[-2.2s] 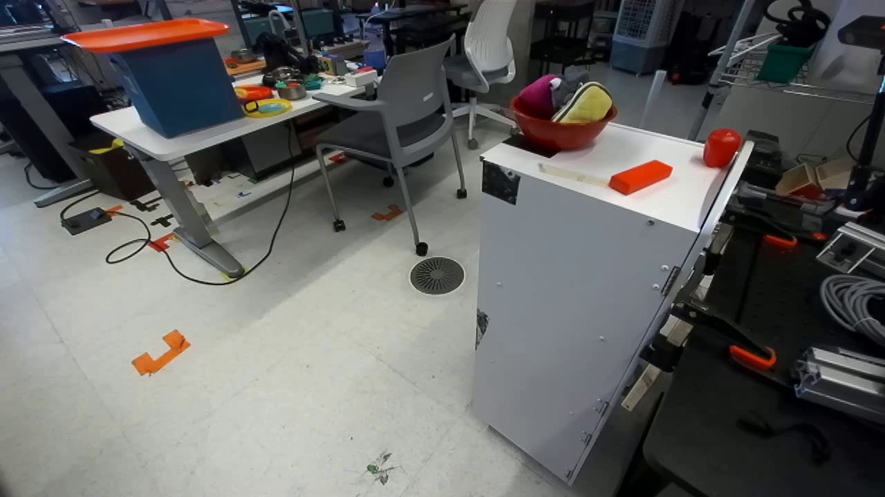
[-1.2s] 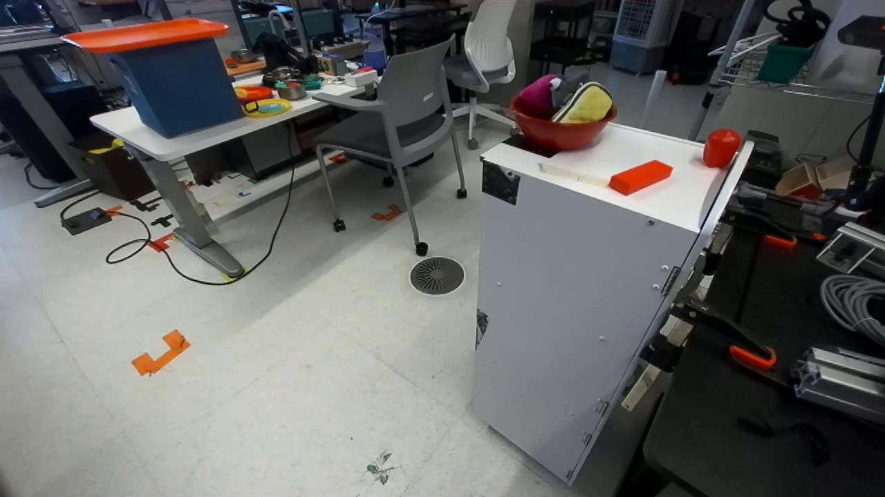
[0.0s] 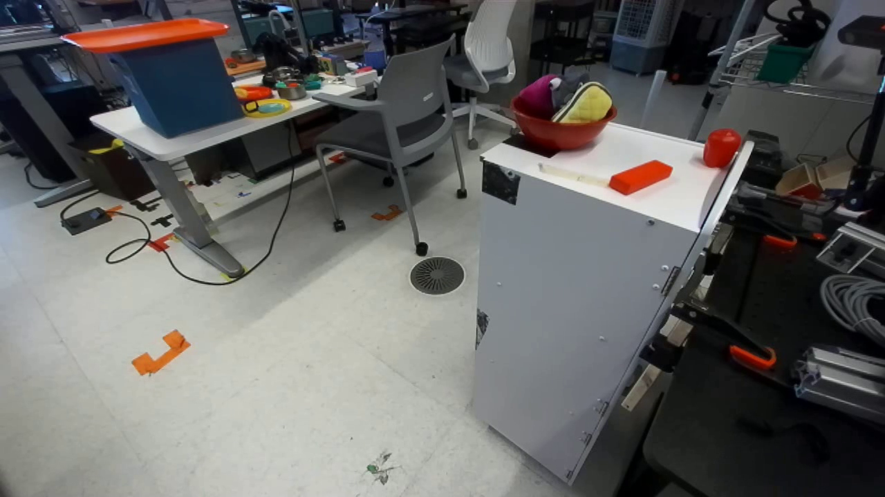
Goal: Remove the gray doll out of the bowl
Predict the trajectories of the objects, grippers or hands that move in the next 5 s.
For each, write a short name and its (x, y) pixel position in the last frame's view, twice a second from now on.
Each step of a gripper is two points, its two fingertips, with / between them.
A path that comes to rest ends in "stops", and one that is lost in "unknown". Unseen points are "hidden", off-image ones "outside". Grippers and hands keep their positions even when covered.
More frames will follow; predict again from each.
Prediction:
robot gripper: outside outside outside outside outside outside (540, 22)/(600, 21) (537, 52)/(598, 49) (538, 60)/(600, 54) (539, 69)/(602, 60) (542, 76)/(605, 65)

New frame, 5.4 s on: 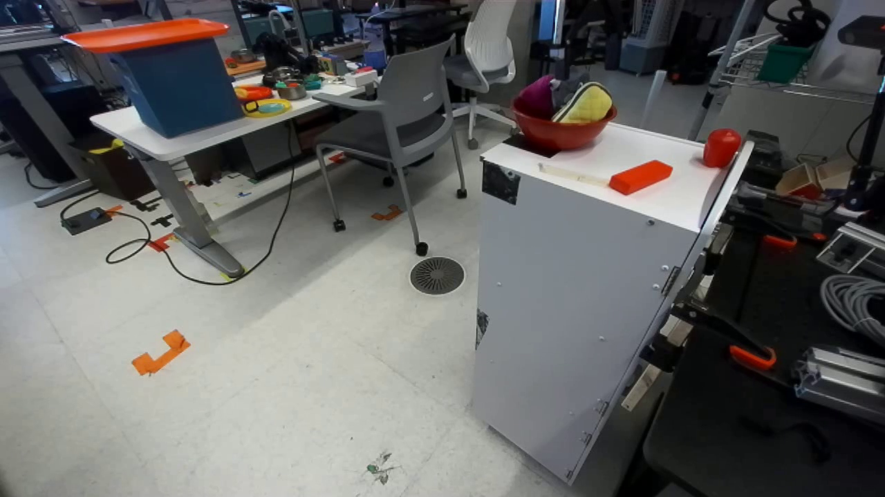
robot gripper: (549, 79)/(613, 68) (558, 80)/(620, 69) (575, 81)/(619, 71) (591, 81)/(611, 76) (595, 80)/(607, 78) (591, 76)/(608, 72) (571, 58)/(608, 54) (552, 66)/(594, 66) (532, 75)/(579, 78) (531, 72)/(579, 85) (536, 65)/(585, 90)

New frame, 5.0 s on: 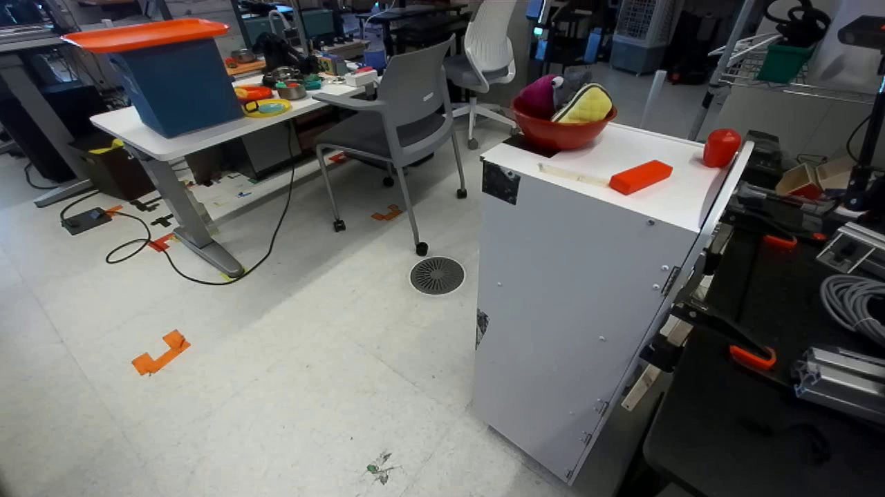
gray plush doll: (571, 90) (571, 90) (571, 92) (572, 88) (575, 69) (582, 47) (607, 29) (629, 21) (664, 98) (691, 158) (697, 157)
robot gripper: (536, 65)/(585, 90) (551, 74)/(598, 97) (570, 86)/(592, 102) (575, 82)/(584, 97) (578, 61)/(584, 75) (586, 37)/(592, 51) (611, 18)/(618, 30) (629, 9)/(643, 20) outside outside outside

